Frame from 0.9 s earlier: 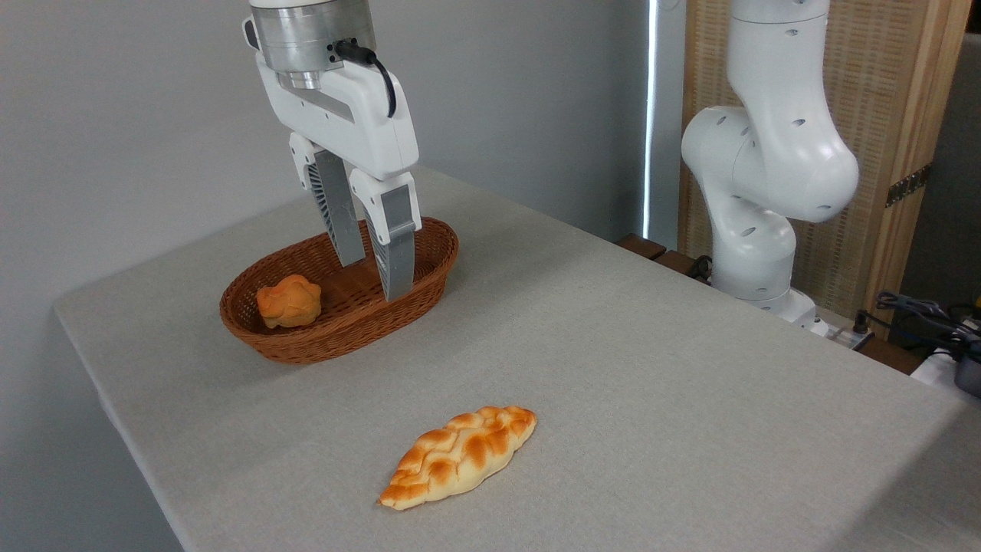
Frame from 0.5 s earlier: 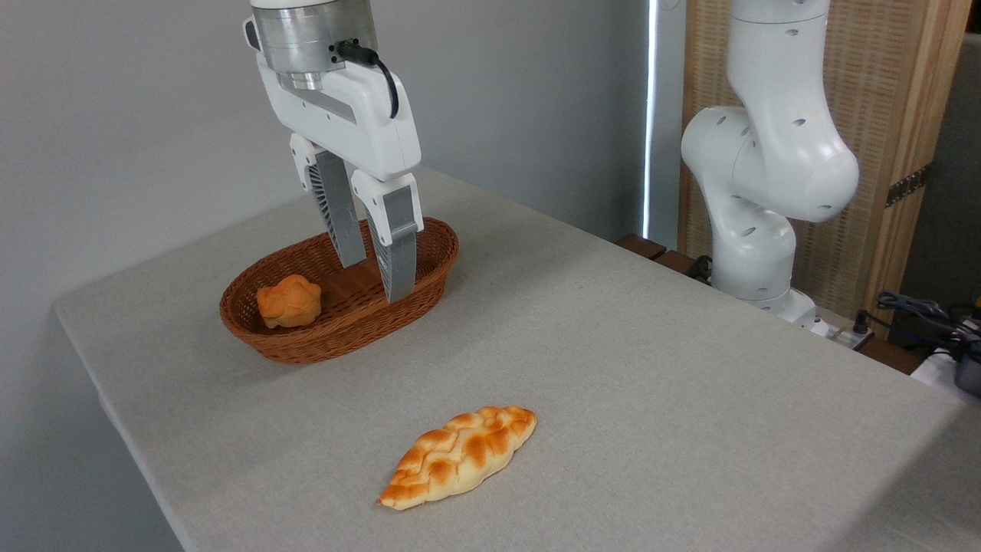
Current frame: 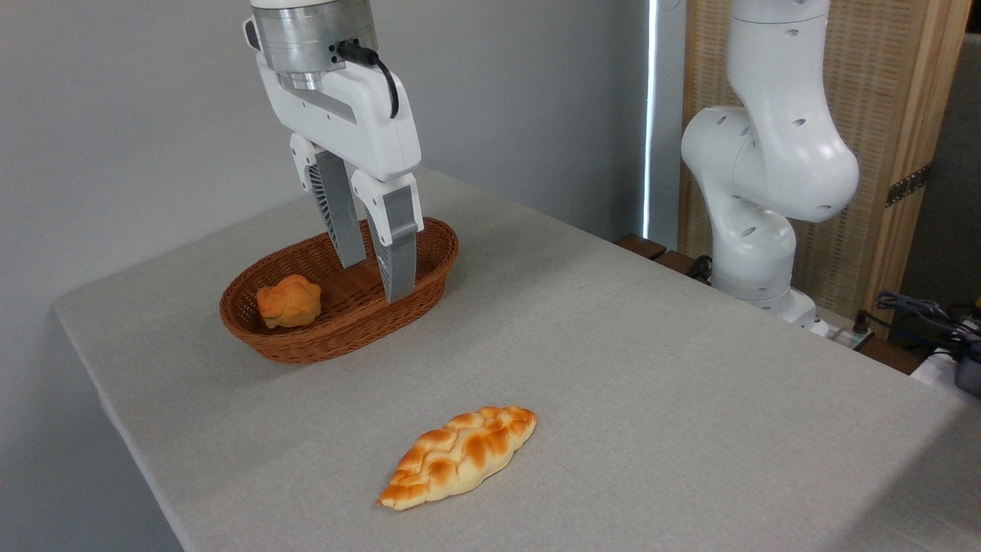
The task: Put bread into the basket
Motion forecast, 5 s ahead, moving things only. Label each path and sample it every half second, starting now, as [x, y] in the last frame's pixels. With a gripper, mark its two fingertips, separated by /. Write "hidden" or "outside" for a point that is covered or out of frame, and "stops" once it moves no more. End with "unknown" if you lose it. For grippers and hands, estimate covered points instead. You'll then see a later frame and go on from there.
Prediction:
braided bread loaf: [458, 457] [458, 457] [458, 457] [458, 457] [458, 457] [458, 457] [458, 457] [458, 457] [458, 457] [427, 418] [374, 282]
robot gripper: [354, 264]/[397, 297] [354, 264]/[398, 299] [364, 292]/[409, 325] [377, 322]/[421, 355] [400, 362]/[442, 398] [421, 399]/[463, 437] [433, 423]/[473, 461] [435, 432]/[472, 468] [436, 442]/[471, 474] [407, 405]/[440, 434] [357, 270]/[386, 294]

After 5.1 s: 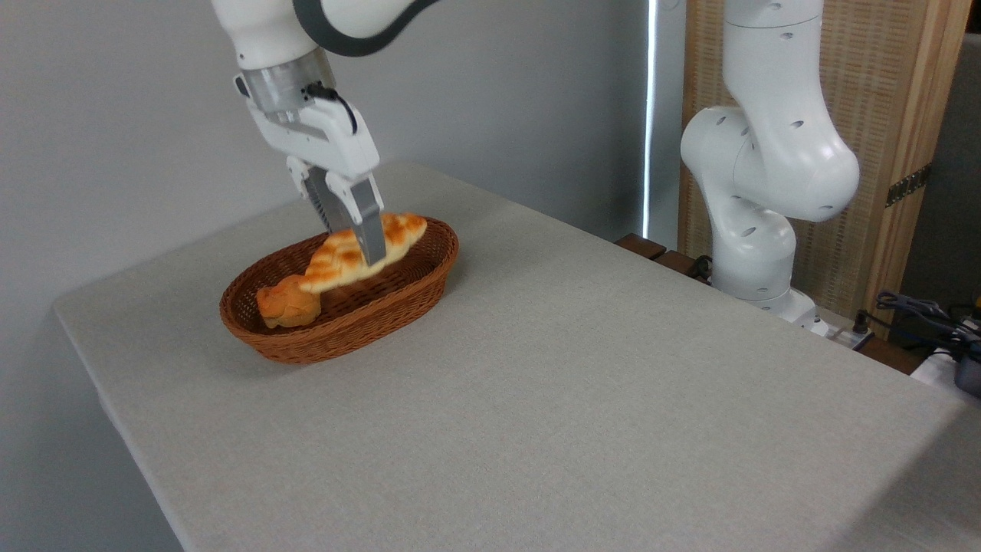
braided bread loaf: [363, 251] [371, 245] [373, 267] [374, 276] stops
robot gripper: [346, 239]/[376, 262] [354, 236]/[382, 256] [353, 242]/[384, 259] [354, 244]/[388, 264] [357, 243]/[394, 269] [361, 242]/[399, 274] stops

